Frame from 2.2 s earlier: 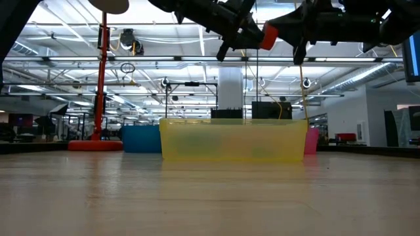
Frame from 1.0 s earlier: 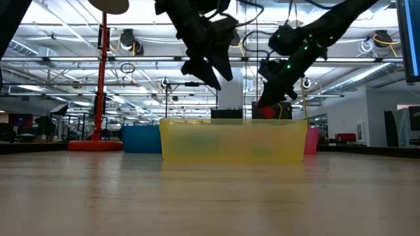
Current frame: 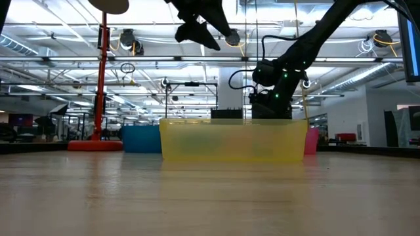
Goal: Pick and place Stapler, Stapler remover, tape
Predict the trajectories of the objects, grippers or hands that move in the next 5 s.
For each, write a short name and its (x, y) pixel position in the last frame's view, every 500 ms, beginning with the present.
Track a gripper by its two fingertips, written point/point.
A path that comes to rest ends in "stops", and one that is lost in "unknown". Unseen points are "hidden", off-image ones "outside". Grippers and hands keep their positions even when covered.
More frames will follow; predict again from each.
robot's left gripper: (218, 50)/(228, 37) (205, 52)/(216, 40) (105, 47)/(117, 40) outside outside outside outside outside outside outside outside
robot's right gripper: (259, 139)/(261, 139) (258, 132)/(262, 132) (258, 59)/(259, 66) (282, 13)/(280, 25) (296, 23)/(291, 34) (298, 54)/(295, 60) (300, 45)/(300, 46) (313, 71)/(313, 71) (306, 79)/(306, 79) (304, 72)/(304, 72) (304, 72)/(304, 72)

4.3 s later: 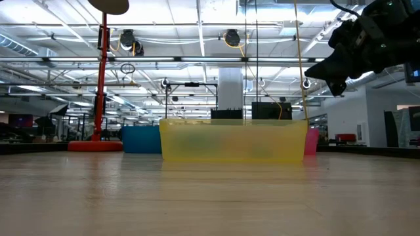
blue tape roll: hidden hidden hidden (114, 5) (177, 10) (246, 13) (275, 27) (273, 37) (270, 38) (270, 37) (269, 41)
robot's left gripper: outside outside outside (73, 51)/(76, 44) (182, 36)/(183, 31) (250, 26)/(251, 21) (277, 42)/(277, 38) (275, 50)/(276, 46) (272, 50)/(273, 46) (274, 48)/(274, 44) (269, 60)/(270, 53)
robot's right gripper: (304, 74)/(304, 74) (304, 72)/(304, 72) (304, 72)/(304, 72) (304, 71)/(303, 71) (302, 66)/(302, 66) (294, 36)/(292, 40) (286, 31)/(282, 42) (276, 31)/(273, 41) (276, 35)/(273, 45) (271, 39)/(268, 49) (262, 45)/(261, 49)

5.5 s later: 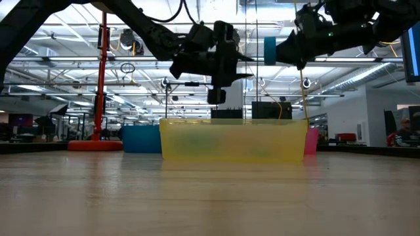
blue tape roll: (270, 51) (251, 65) (234, 96) hidden hidden hidden hidden hidden hidden hidden hidden
robot's left gripper: (250, 72)/(252, 59) (206, 90)/(211, 83) (173, 98)/(178, 92) (150, 95)/(154, 87) (121, 85)/(123, 76) (116, 83)/(118, 74) (113, 42)/(109, 30) (98, 22)/(91, 11) (92, 25)/(84, 14) (93, 46)/(86, 37) (94, 51)/(87, 43)
robot's right gripper: (263, 56)/(263, 57) (253, 70)/(254, 71) (233, 108)/(233, 109) (238, 135)/(239, 136) (238, 138)/(240, 138) (236, 135)/(240, 134) (248, 97)/(252, 100) (277, 44)/(277, 53) (312, 34)/(309, 46) (314, 52)/(312, 63) (315, 62)/(312, 73)

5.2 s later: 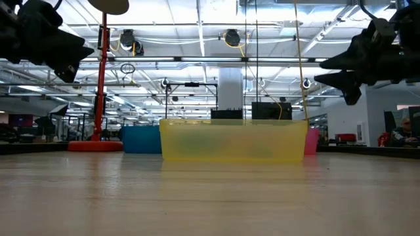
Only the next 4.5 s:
robot's left gripper: (93, 52)/(86, 44) (94, 59)/(88, 52) stops
robot's right gripper: (318, 69)/(315, 80) (320, 68)/(316, 79) (320, 75)/(316, 85) (319, 70)/(315, 78) (319, 59)/(314, 69) stops

